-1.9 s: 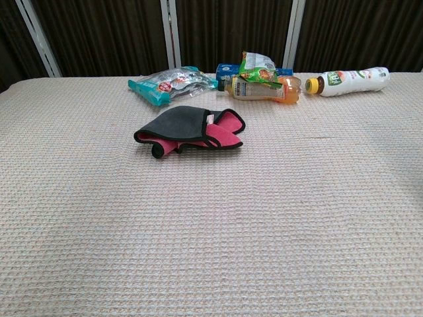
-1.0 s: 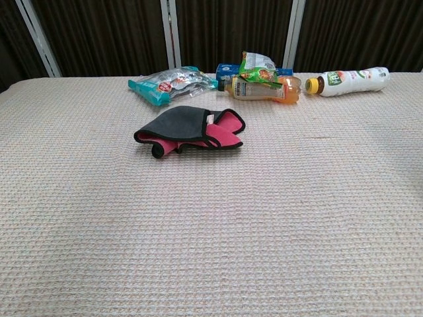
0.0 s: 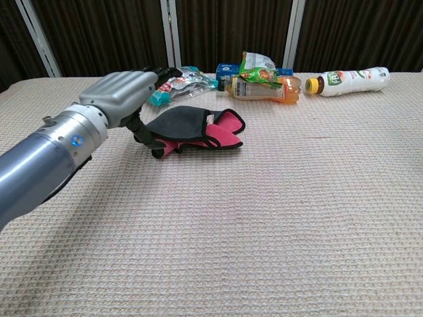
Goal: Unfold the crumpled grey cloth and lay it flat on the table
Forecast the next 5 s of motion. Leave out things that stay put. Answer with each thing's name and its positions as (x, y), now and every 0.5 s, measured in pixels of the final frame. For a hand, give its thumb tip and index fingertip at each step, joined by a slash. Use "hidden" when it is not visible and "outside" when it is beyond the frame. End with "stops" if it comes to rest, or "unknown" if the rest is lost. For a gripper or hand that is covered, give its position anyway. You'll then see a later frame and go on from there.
grey and pink cloth: (190, 130) (190, 130) (191, 129) (191, 129) (190, 129) (190, 129) (190, 128) (204, 114) (278, 91) (301, 80) (298, 78)
left robot hand: (165, 146)/(181, 73) (200, 154)/(219, 88) (206, 143)/(229, 87) (193, 132)/(209, 80) (182, 126)/(185, 102) (182, 120)/(181, 114) (183, 111)/(183, 104) (210, 60)/(211, 50) outside outside outside

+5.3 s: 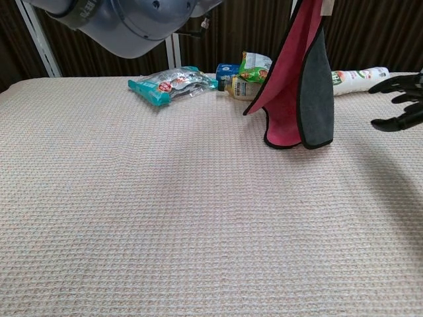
grey and pink cloth: (299, 78) (289, 65) (287, 57) (292, 59) (295, 60) (298, 61) (299, 60) (300, 57) (305, 56) (311, 55) (310, 55)
right robot hand: (371, 123)/(369, 92) (348, 117)/(347, 88) (343, 114)/(344, 84) (332, 122)/(334, 92) (311, 129)/(316, 100) (298, 123)/(306, 96) (299, 111)/(309, 87) (308, 101)/(315, 86) (323, 92)/(328, 82) (343, 76)/(348, 67) (360, 60)/(365, 52)

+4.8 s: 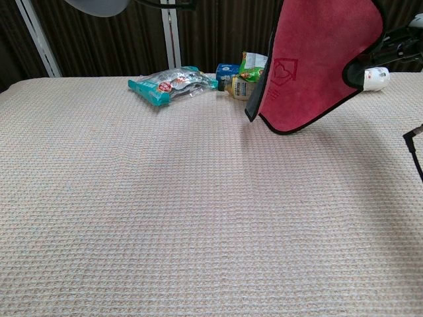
grey and pink cloth: (313, 54) (307, 56) (301, 56) (291, 63) (284, 68) (276, 80) (268, 106) (266, 134) (268, 147) (271, 155) (268, 164)
left robot hand: outside outside outside outside (227, 4)/(229, 0) (217, 22)/(218, 17) (188, 74)/(186, 69) (184, 109)/(182, 104) (183, 121)/(183, 116) (180, 139)/(180, 134) (173, 162)/(174, 157)
right robot hand: (354, 68)/(358, 59) (370, 48)/(374, 40) (379, 24)/(383, 15) (360, 29)/(363, 19) (356, 44)/(359, 34) (359, 75)/(360, 64) (354, 121)/(351, 109) (352, 150)/(348, 137) (354, 174)/(348, 159) (355, 194)/(350, 178) (356, 214)/(350, 198)

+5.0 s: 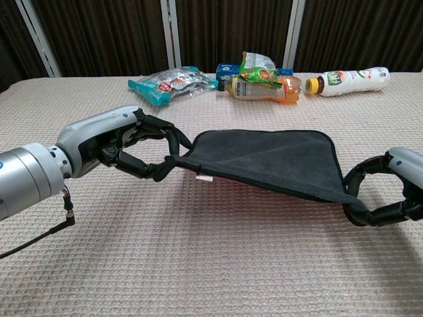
grey and pink cloth: (268, 164) (264, 172) (263, 180) (263, 195) stops
left robot hand: (173, 162)/(174, 157) (167, 181)/(169, 174) (163, 195)/(165, 188) (163, 220)/(180, 192) (148, 170)/(161, 137) (104, 140)/(123, 118) (41, 166)/(70, 127) (21, 145)/(50, 103) (20, 143)/(50, 102) (20, 143)/(51, 101) (18, 140)/(49, 98)
right robot hand: (356, 214)/(350, 198) (353, 234)/(349, 215) (350, 250)/(346, 229) (350, 250)/(336, 218) (371, 210)/(362, 155) (415, 190)/(402, 135) (422, 225)/(406, 158) (417, 273)/(360, 230) (390, 295)/(334, 250) (368, 283)/(320, 242) (361, 300)/(314, 256)

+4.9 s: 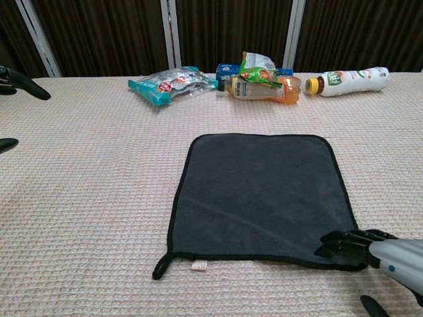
left robot hand: (18, 141)/(50, 98) (17, 139)/(49, 97) (18, 139)/(49, 96) (20, 141)/(54, 101) (32, 185)/(79, 174) (89, 230)/(134, 228) (134, 243)/(177, 238) (159, 256)/(199, 252) (143, 267)/(184, 265) (136, 268)/(179, 251) (105, 240)/(142, 174)
right robot hand: (362, 297)/(315, 254) (360, 312)/(311, 265) (356, 273)/(312, 219) (373, 233)/(331, 177) (415, 214)/(383, 154) (422, 205)/(401, 144) (422, 203)/(405, 143) stops

